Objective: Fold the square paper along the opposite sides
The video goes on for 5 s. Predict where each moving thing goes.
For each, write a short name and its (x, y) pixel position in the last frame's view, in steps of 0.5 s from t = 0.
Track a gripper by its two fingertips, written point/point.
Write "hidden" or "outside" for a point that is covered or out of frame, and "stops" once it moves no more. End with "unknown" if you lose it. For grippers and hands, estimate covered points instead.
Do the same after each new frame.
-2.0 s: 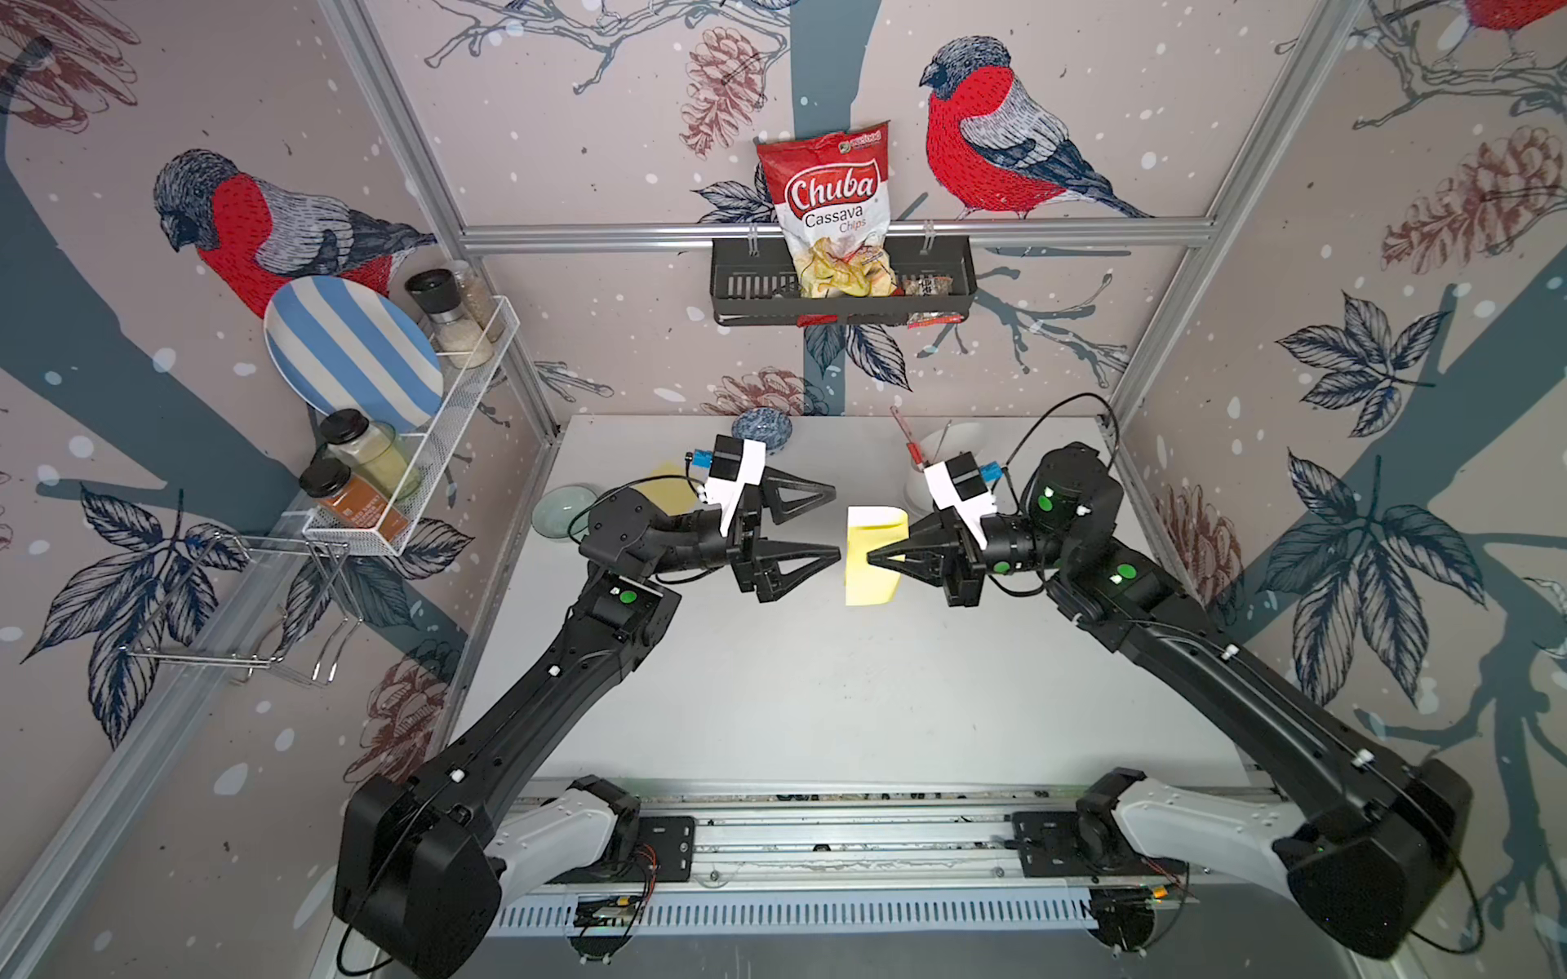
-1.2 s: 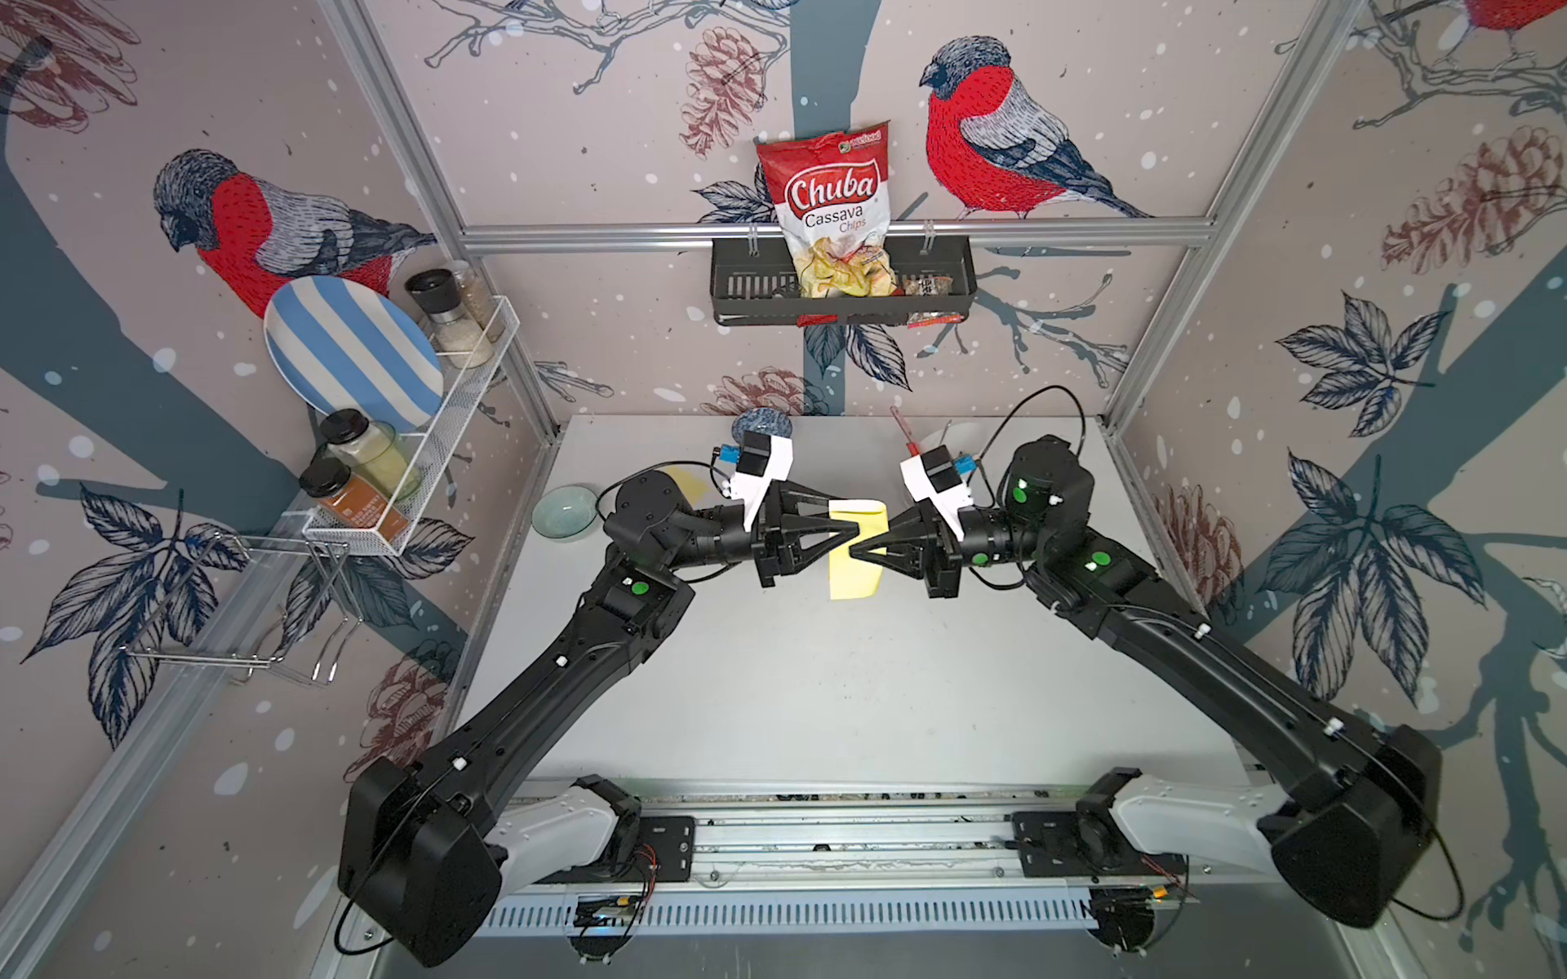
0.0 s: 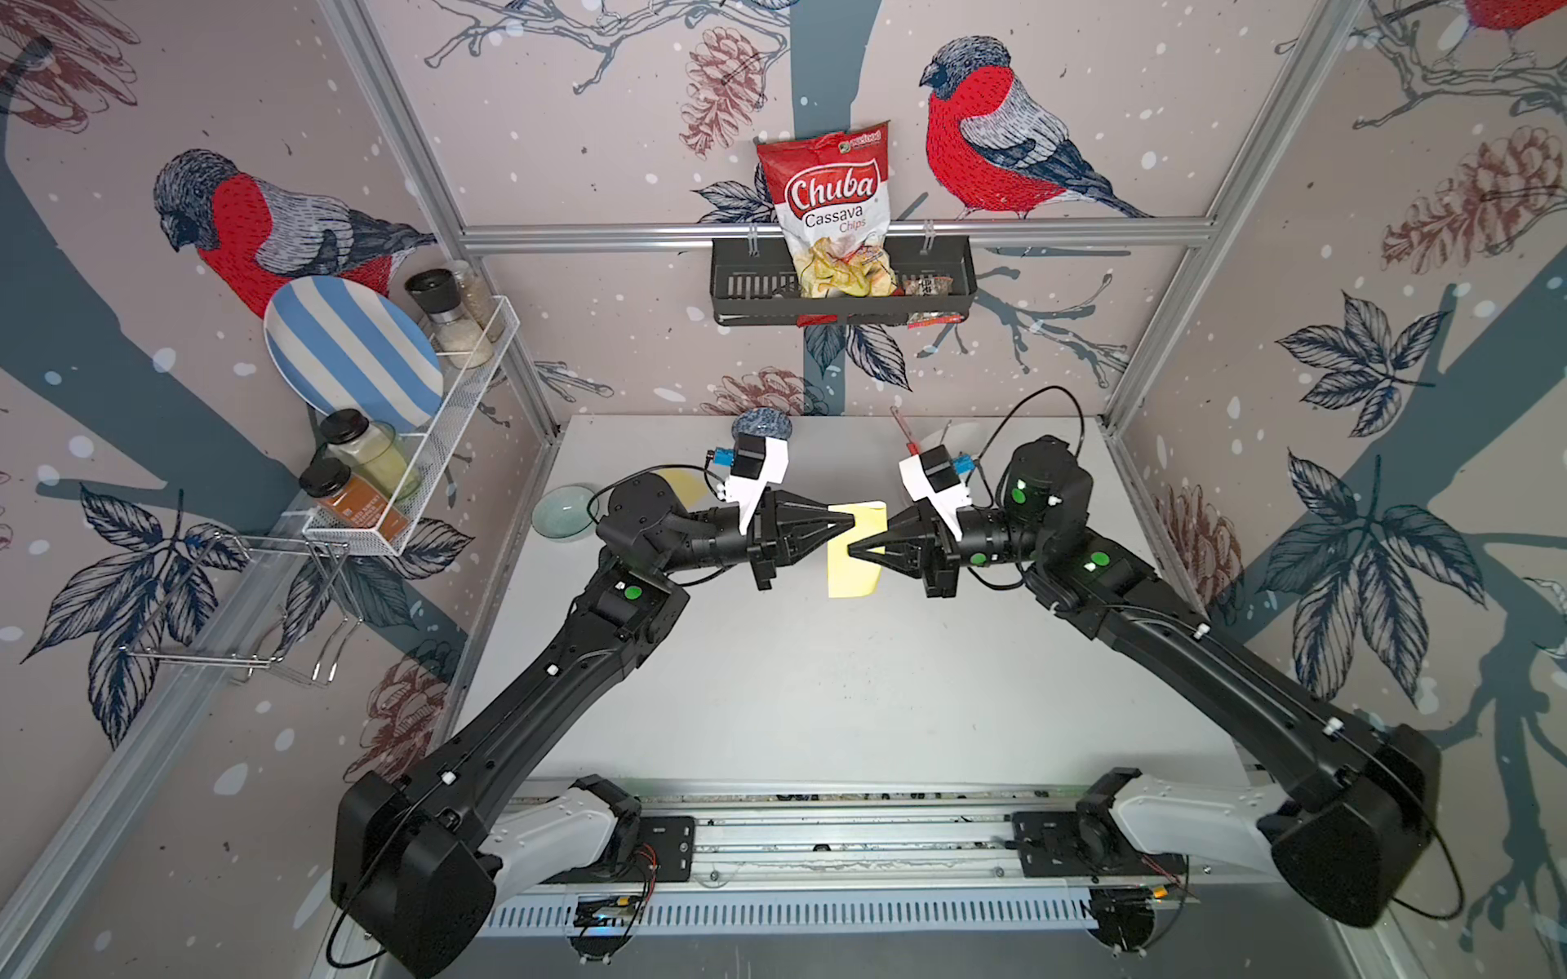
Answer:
robot's right gripper: (849, 548)/(849, 548) (867, 538)/(865, 520) (863, 531)/(862, 523) (865, 531)/(864, 525) (863, 528)/(862, 519) (861, 530)/(861, 523) (864, 536)/(862, 518) (863, 537)/(861, 525) (863, 541)/(863, 539) (862, 551)/(861, 543) (862, 556)/(861, 552)

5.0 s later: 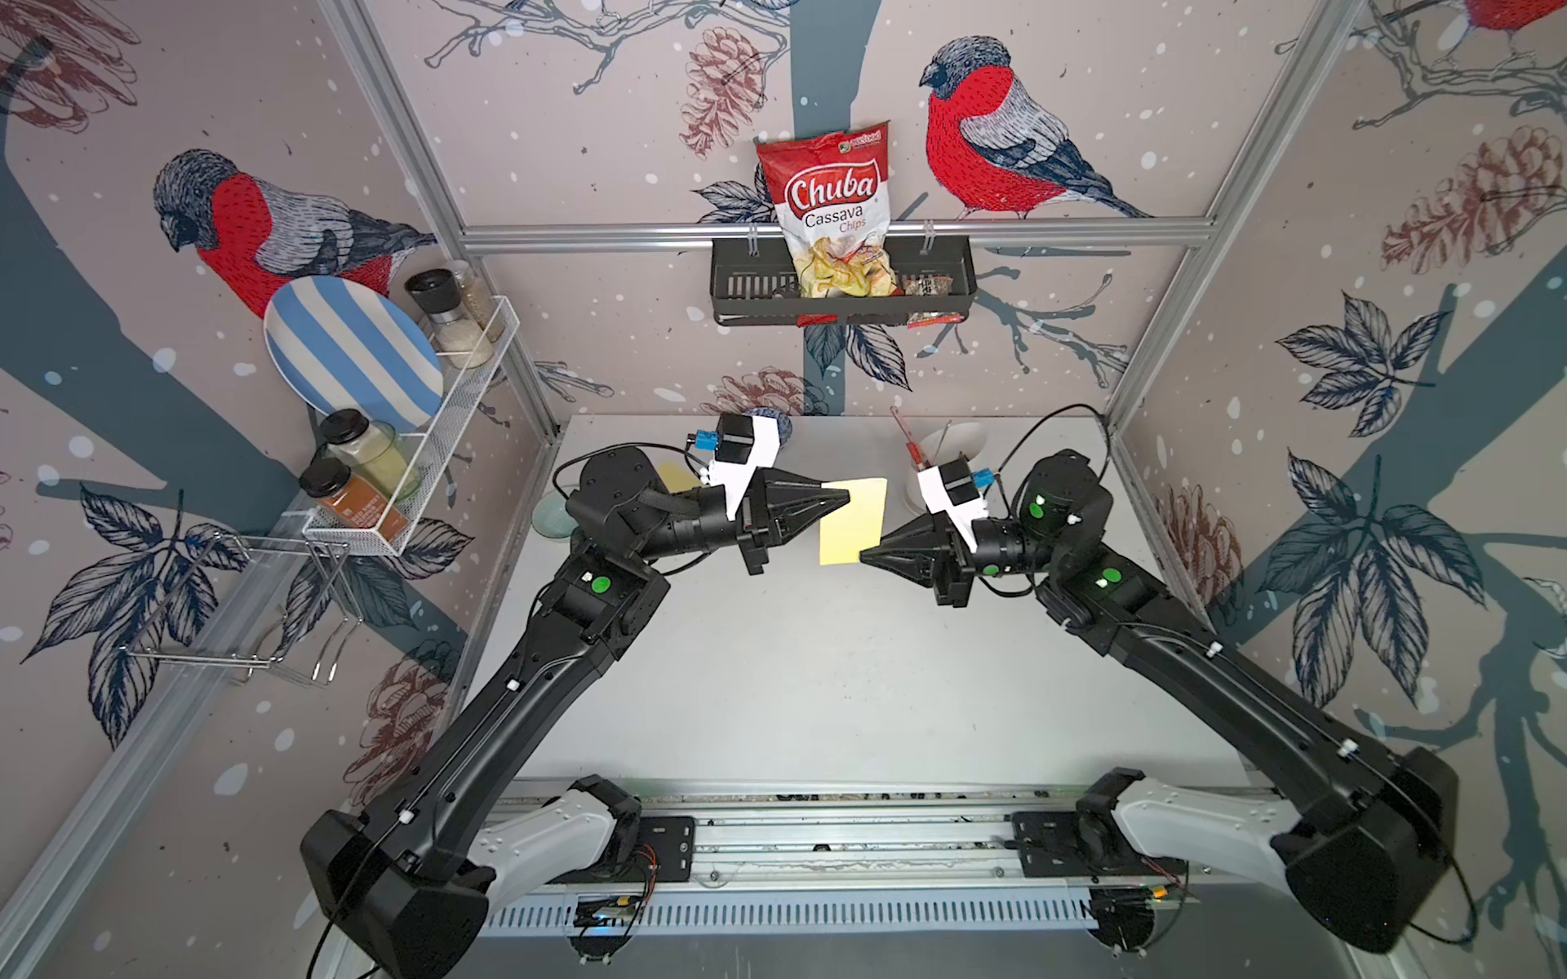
yellow square paper: (852, 521) (850, 519) (850, 520) (850, 521) (848, 518) (847, 514) (849, 535) (855, 562) (859, 569) (851, 578) (843, 583)
robot's left gripper: (847, 493)/(847, 494) (845, 491)/(845, 493) (843, 492)/(844, 493) (843, 491)/(843, 493) (843, 490)/(843, 492) (843, 490)/(843, 492) (844, 506)/(844, 507) (846, 538)/(847, 539) (850, 549)/(850, 549) (840, 548)/(840, 547) (833, 560)/(834, 559)
robot's right gripper: (862, 556)/(861, 552) (864, 557)/(864, 555) (866, 560)/(866, 558) (868, 564)/(868, 561) (868, 563)/(868, 562) (875, 584)/(873, 549) (922, 562)/(933, 506) (959, 499)/(994, 466) (968, 489)/(1004, 466) stops

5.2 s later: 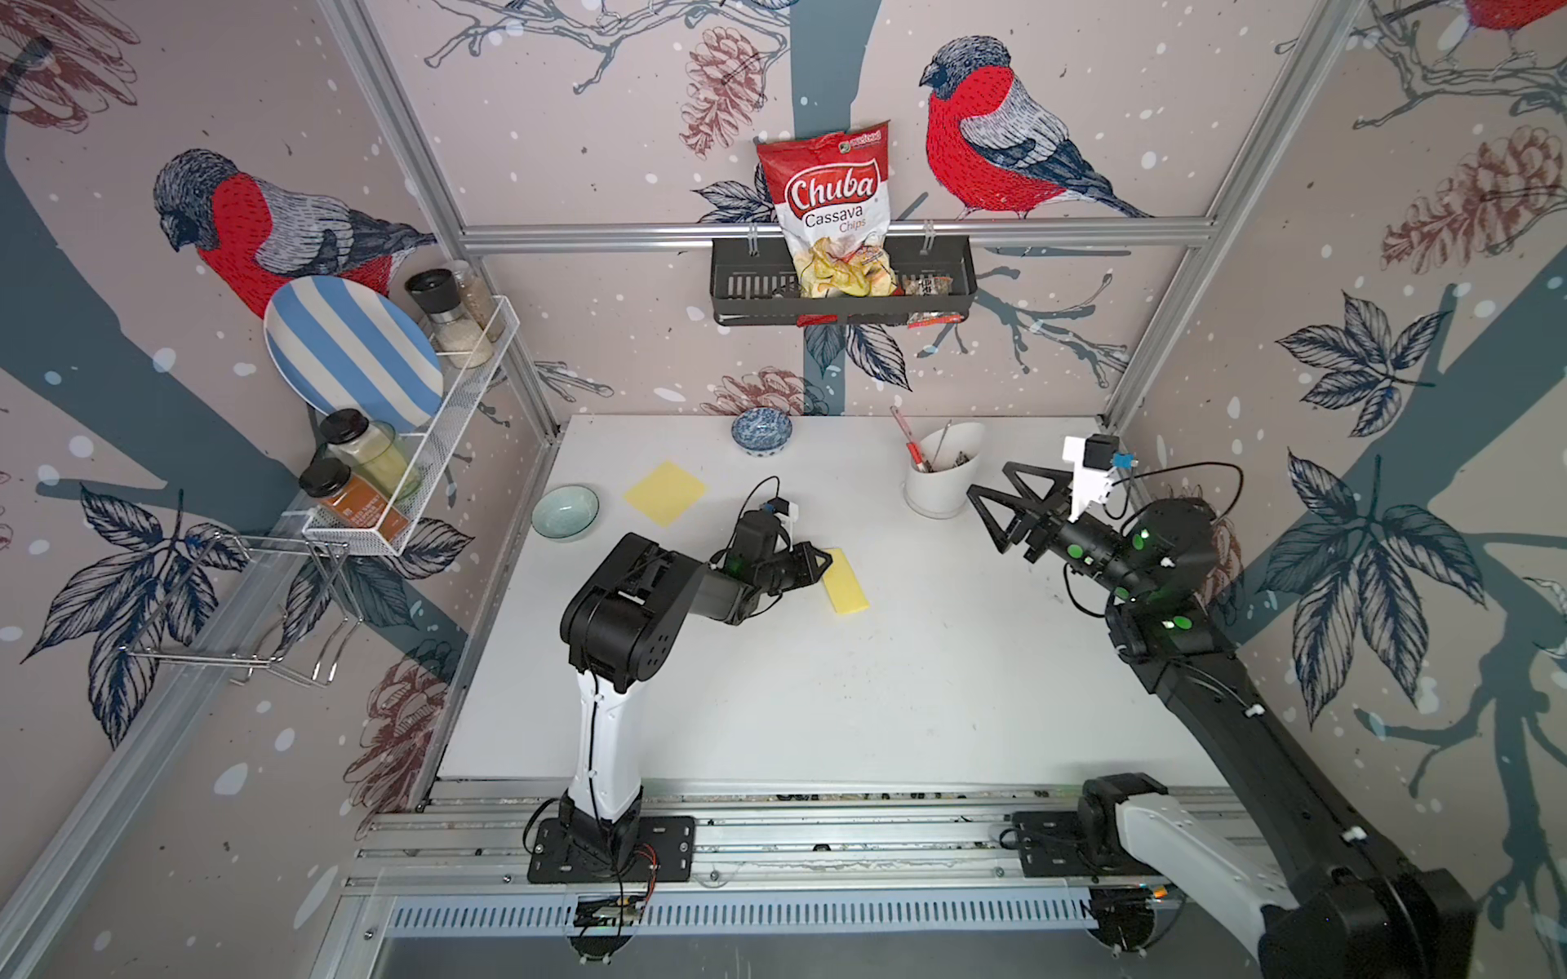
yellow square paper: (663, 492) (663, 492) (663, 492) (663, 492) (663, 492) (663, 492) (669, 499) (689, 522) (715, 556) (739, 594) (743, 633)
robot's left gripper: (826, 561)/(833, 559) (801, 550)/(834, 542) (766, 530)/(811, 524) (693, 467)/(696, 466) (671, 489)/(672, 488) (671, 474)/(671, 473) (672, 489)/(672, 489) (688, 523)/(688, 522) (716, 557)/(717, 556) (737, 598)/(738, 597) (743, 636)/(743, 635)
robot's right gripper: (972, 488)/(1006, 467) (973, 487)/(1007, 465) (972, 489)/(1005, 467) (944, 489)/(977, 469) (853, 523)/(887, 512) (830, 542)/(857, 534) (832, 553)/(857, 546) (844, 554)/(870, 546) (865, 552)/(893, 544) (879, 547)/(909, 539) (885, 548)/(915, 538)

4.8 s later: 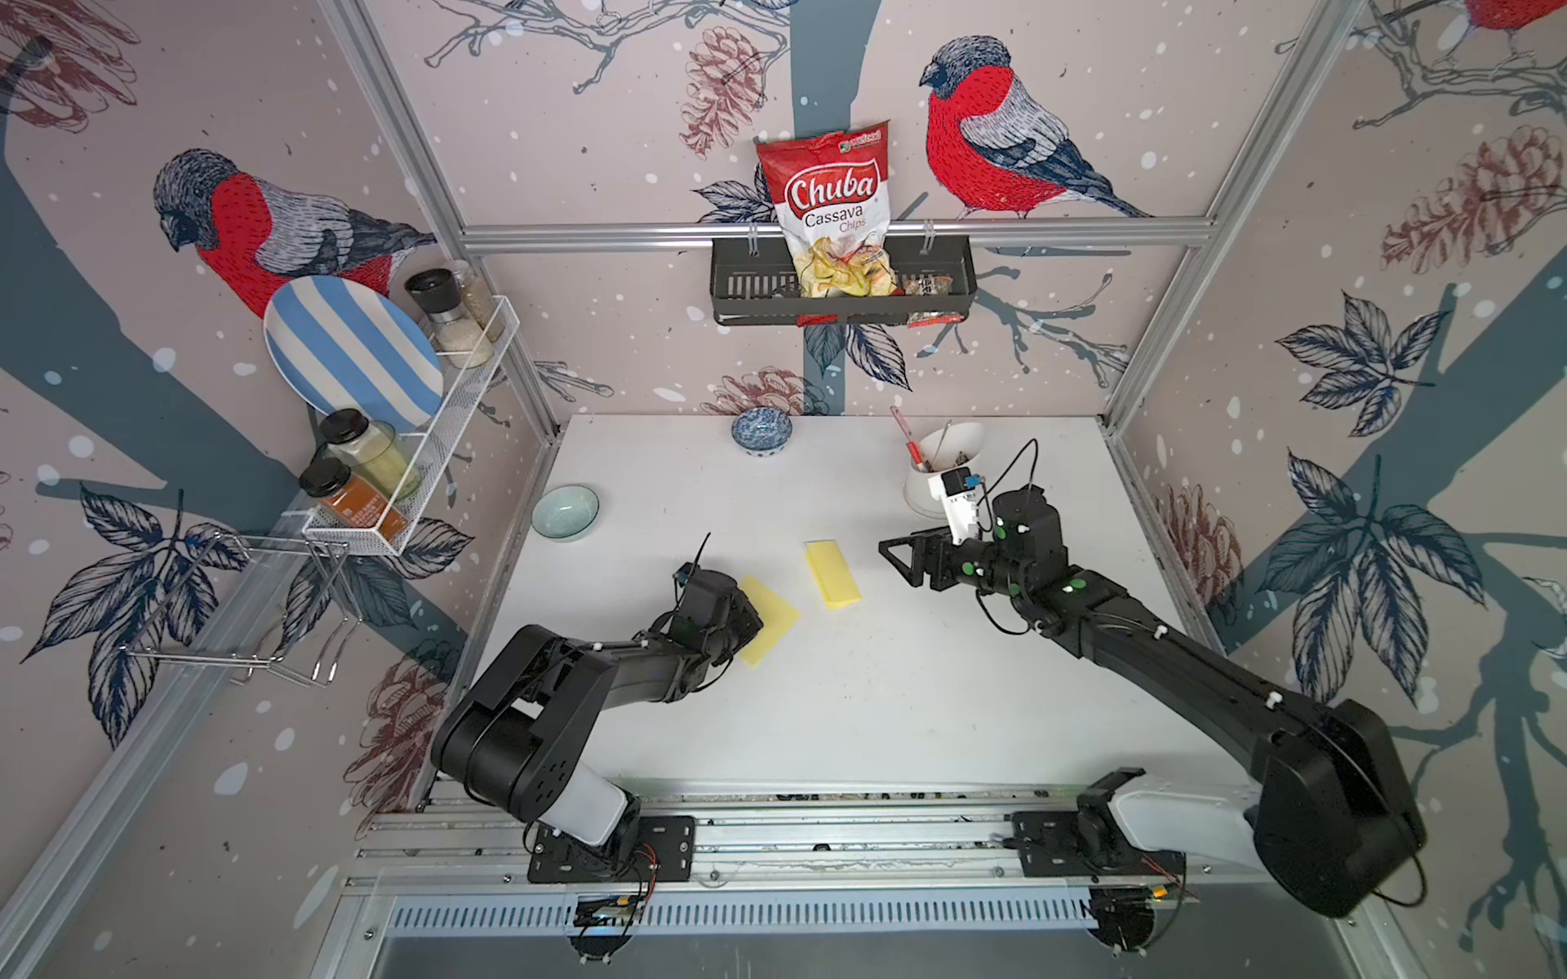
yellow square paper: (754, 619) (727, 653) (727, 653) (727, 653) (727, 653) (731, 648) (734, 642) (735, 640) (737, 638) (740, 637) (756, 601)
robot's left gripper: (753, 624)/(754, 623) (723, 585)/(724, 584) (689, 636)/(708, 620) (677, 672)/(694, 653) (691, 650)/(692, 649) (701, 663)/(702, 662) (709, 651)/(709, 650) (708, 649)/(709, 648) (709, 644)/(710, 643) (705, 627)/(715, 618) (691, 566)/(722, 547)
robot's right gripper: (881, 546)/(911, 537) (887, 552)/(919, 542) (826, 556)/(859, 544) (748, 600)/(778, 581) (730, 623)/(756, 603) (726, 629)/(752, 609) (724, 634)/(748, 613) (728, 632)/(748, 615) (732, 633)/(747, 620) (736, 633)/(746, 624) (751, 596)/(759, 591)

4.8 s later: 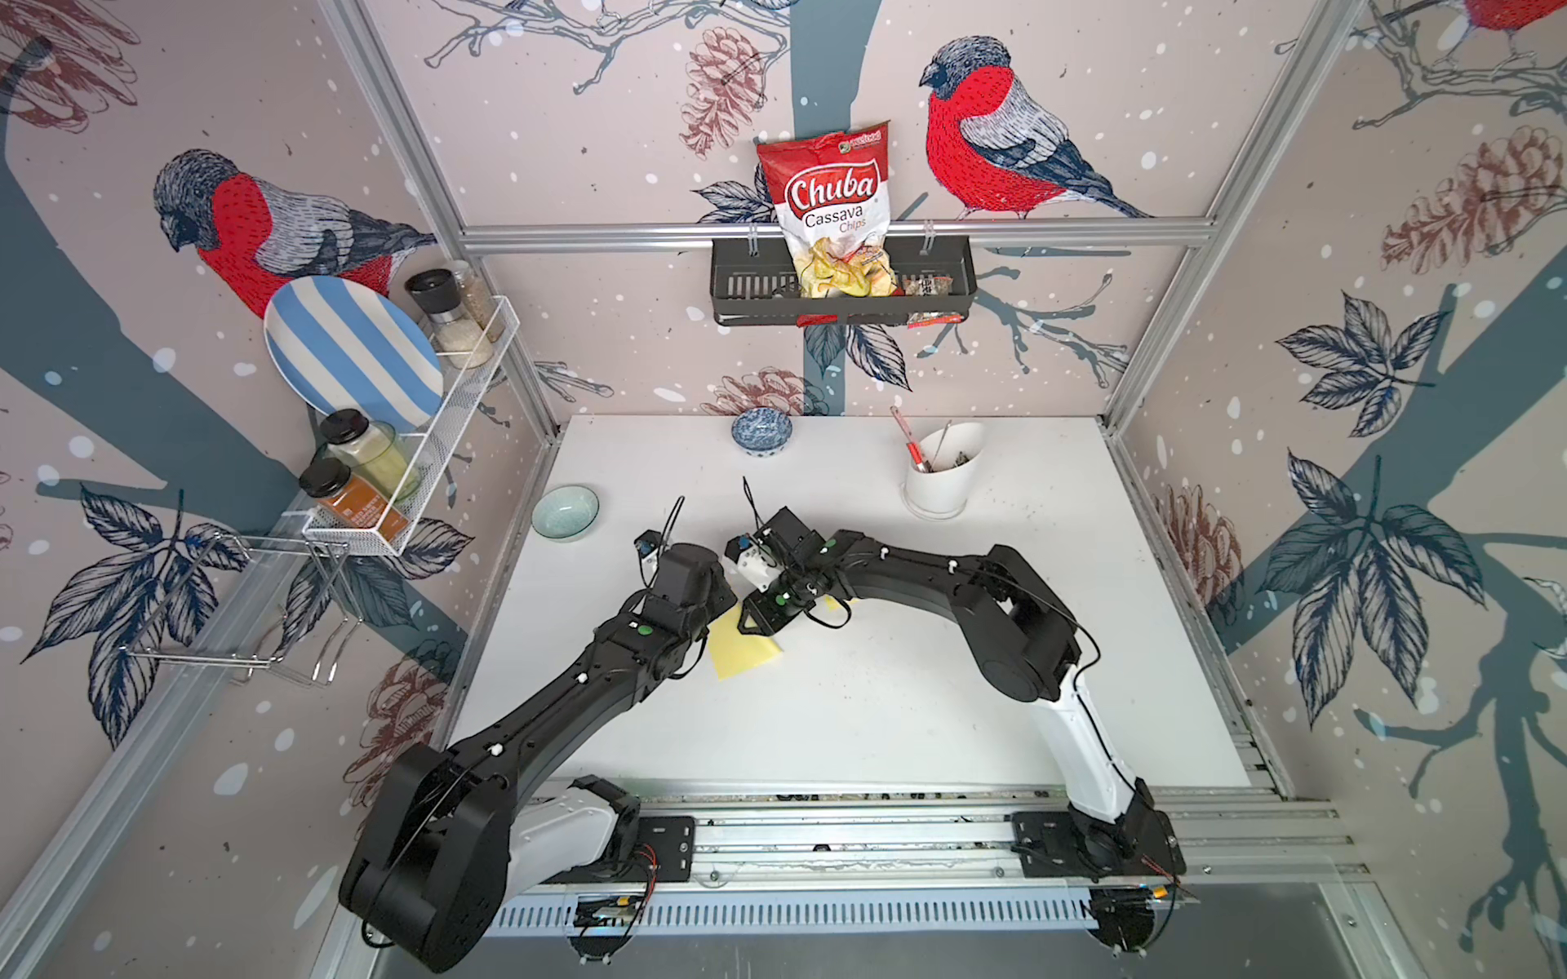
yellow square paper: (742, 636) (776, 548) (859, 497) (872, 494) (860, 500) (849, 508) (845, 512) (846, 512) (846, 502) (858, 487) (884, 492)
robot's left gripper: (703, 589)/(722, 575) (685, 525)/(721, 510) (749, 475)/(784, 484) (813, 469)/(830, 502) (819, 478)/(832, 508) (823, 487)/(828, 499) (824, 490)/(827, 496) (823, 488)/(827, 497) (825, 492)/(825, 493) (839, 476)/(839, 477) (856, 479)/(857, 480)
robot's right gripper: (740, 629)/(749, 622) (781, 548)/(789, 544) (870, 499)/(876, 493) (888, 498)/(892, 489) (869, 506)/(873, 496) (865, 510)/(868, 500) (858, 514)/(861, 505) (859, 512)/(863, 503) (859, 515)/(864, 500) (943, 456)/(976, 446) (935, 468)/(956, 456)

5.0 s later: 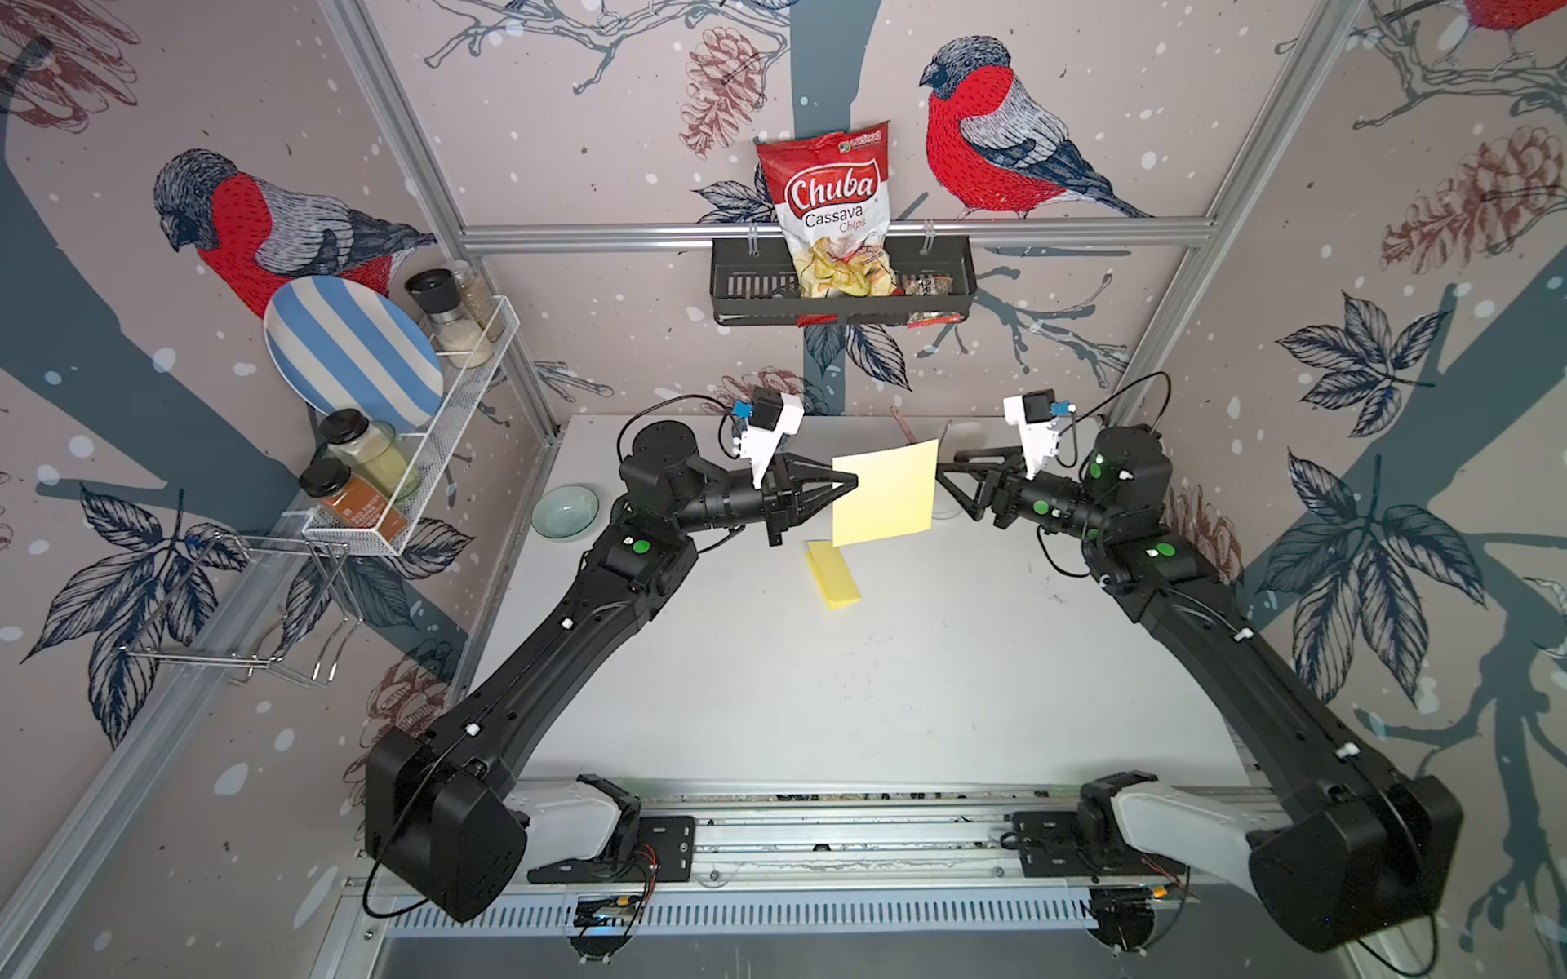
yellow square paper: (884, 492) (881, 498) (877, 503) (870, 503) (864, 503) (864, 508) (864, 512) stops
robot's right gripper: (935, 468)/(956, 456) (915, 494)/(930, 469) (905, 512)/(917, 482) (902, 518)/(913, 486) (891, 530)/(901, 495) (879, 533)/(889, 498) (872, 531)/(883, 498) (868, 534)/(878, 502) (867, 534)/(875, 504) (861, 538)/(866, 511) (857, 538)/(861, 512)

